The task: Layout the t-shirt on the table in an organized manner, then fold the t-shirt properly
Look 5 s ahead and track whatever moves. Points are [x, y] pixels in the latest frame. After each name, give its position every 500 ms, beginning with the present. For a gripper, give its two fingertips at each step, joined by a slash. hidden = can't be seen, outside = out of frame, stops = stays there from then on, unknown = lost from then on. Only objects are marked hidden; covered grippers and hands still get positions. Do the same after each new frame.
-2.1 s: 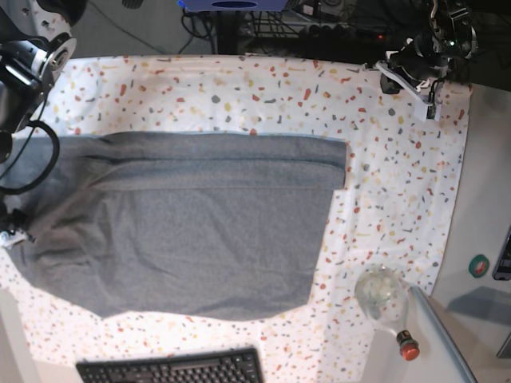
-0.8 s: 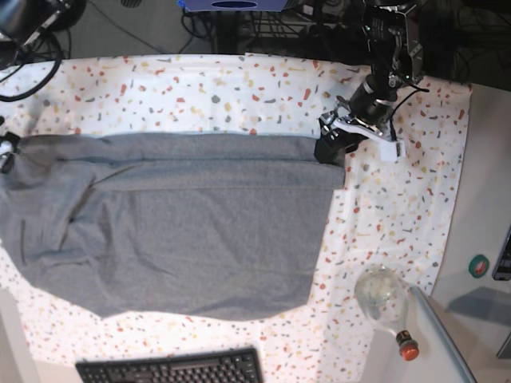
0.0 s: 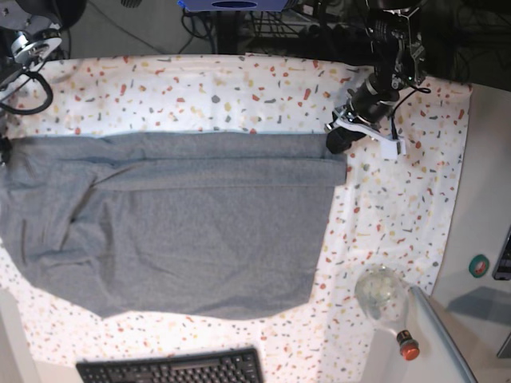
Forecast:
gray t-shirt: [168, 223] [174, 216] [170, 290] [166, 296] [166, 247] [166, 198] [175, 175] [177, 172] stops
robot's left gripper: [339, 146]/[338, 146] [368, 147]/[367, 147] [379, 337]/[378, 338] outside [331, 294]/[329, 295] [359, 129]/[357, 129] [367, 105]/[365, 105] [414, 100]/[384, 109] [441, 126]/[422, 134] [430, 123]/[430, 123] [431, 123]/[430, 123]
robot's right gripper: [1, 163]/outside outside outside outside outside outside outside [6, 105]/outside outside [2, 203]/outside [1, 190]/outside

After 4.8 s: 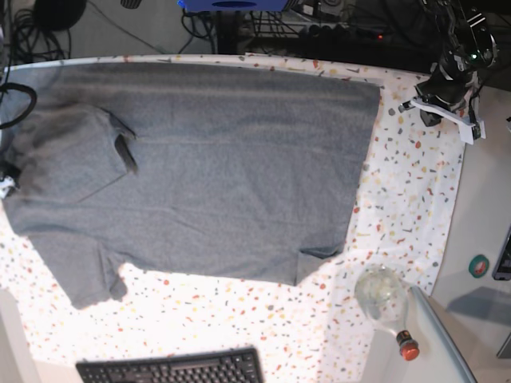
gray t-shirt: [177, 172] [179, 171] [181, 169] [182, 168] [183, 168] [183, 168] [183, 168] [183, 168] [184, 165] [183, 156] [180, 153]
robot's left gripper: [430, 123]/[430, 123] [431, 124]/[431, 124] [437, 128]/[423, 134] [446, 130]/[422, 141] [445, 125]/[422, 136] [445, 126]/[422, 137] [403, 178]/[378, 185] [363, 235]/[336, 241] [351, 218]/[350, 218] [363, 170]/[362, 171] [383, 152]/[352, 157]
robot's right gripper: [7, 195]/outside [6, 193]/[5, 192] [15, 159]/[13, 158] [11, 211]/outside [36, 215]/[17, 203] [28, 206]/[28, 206] [28, 219]/[27, 219] [27, 223]/[26, 223] stops

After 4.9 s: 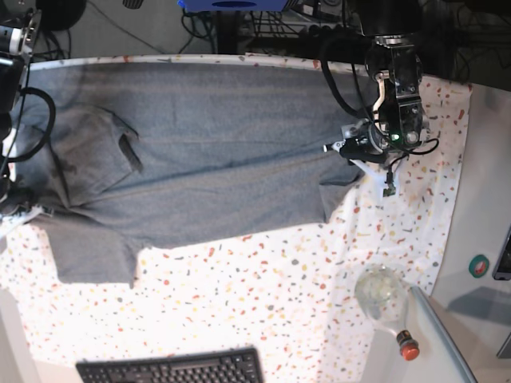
robot's left gripper: [372, 151]/[352, 155] [356, 209]/[323, 191] [347, 206]/[320, 184] [348, 213]/[322, 191] [337, 217]/[311, 195] [340, 216]/[314, 194] [353, 218]/[327, 196] [357, 221]/[332, 199] [374, 230]/[340, 223] [387, 198]/[361, 202] [384, 200]/[359, 207]

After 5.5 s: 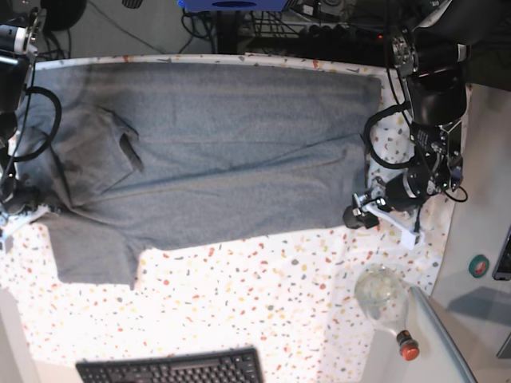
gray t-shirt: [183, 155] [183, 155] [185, 158] [188, 165] [187, 168] [182, 158] [178, 135] [180, 130] stops
robot's left gripper: [373, 215]/[349, 224] [367, 214]/[347, 223] [356, 222]/[355, 222] [350, 280]/[349, 281] [345, 276]/[344, 276] [353, 233]/[352, 233] [371, 190]/[370, 190] [368, 172]/[367, 172] [373, 169]/[372, 169] [373, 168]/[372, 167] [435, 178]/[408, 185]
robot's right gripper: [32, 223]/[32, 223] [32, 223]/[32, 223] [32, 226]/[32, 226] [24, 265]/[24, 265] [32, 245]/[32, 245] [17, 242]/[17, 242] [2, 212]/[1, 212] [9, 177]/[8, 177] [15, 163]/[15, 163] [20, 151]/[19, 151] [12, 181]/outside

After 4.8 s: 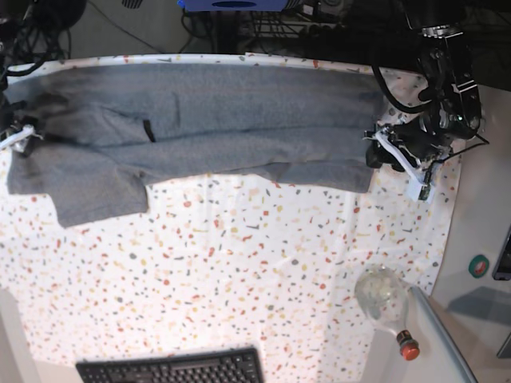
robot's left gripper: [399, 168]/[375, 166] [466, 129]/[445, 134] [478, 91]/[478, 91] [467, 96]/[467, 96] [455, 104]/[455, 104] [449, 116]/[449, 116] [449, 114]/[449, 114] [449, 110]/[449, 110] [448, 100]/[448, 100] [429, 115]/[428, 115] [412, 141]/[378, 149]
robot's right gripper: [19, 159]/outside [49, 228]/[28, 220] [75, 231]/[54, 225] [70, 227]/[68, 227] [50, 190]/[49, 189] [77, 134]/[75, 134] [91, 136]/[66, 132] [107, 169]/[107, 169] [121, 168]/[121, 168] [130, 166]/[130, 166] [128, 165]/[127, 165]

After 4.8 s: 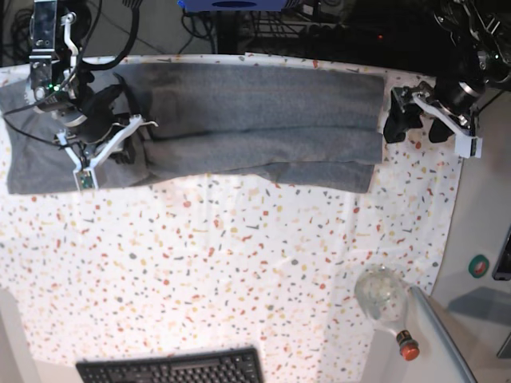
gray t-shirt: [190, 124] [190, 124] [187, 124] [211, 129] [217, 131] [204, 131] [202, 131] stops
robot's left gripper: [431, 142]/[391, 142] [391, 145]/[358, 151] [345, 139]/[343, 140] [412, 171]/[410, 171] [312, 155]/[309, 154] [273, 153]/[270, 152] [274, 159]/[271, 158] [261, 155]/[258, 155] [260, 151]/[258, 150] [239, 146]/[217, 137] [186, 135]/[163, 118]
robot's right gripper: [128, 167]/[127, 167] [127, 165]/[127, 165] [105, 167]/[105, 167] [106, 163]/[105, 163] [106, 165]/[105, 165] [106, 163]/[106, 163] [106, 163]/[106, 163] [106, 163]/[105, 163] [106, 165]/[105, 165] [106, 164]/[105, 164] [76, 170]/[76, 170]

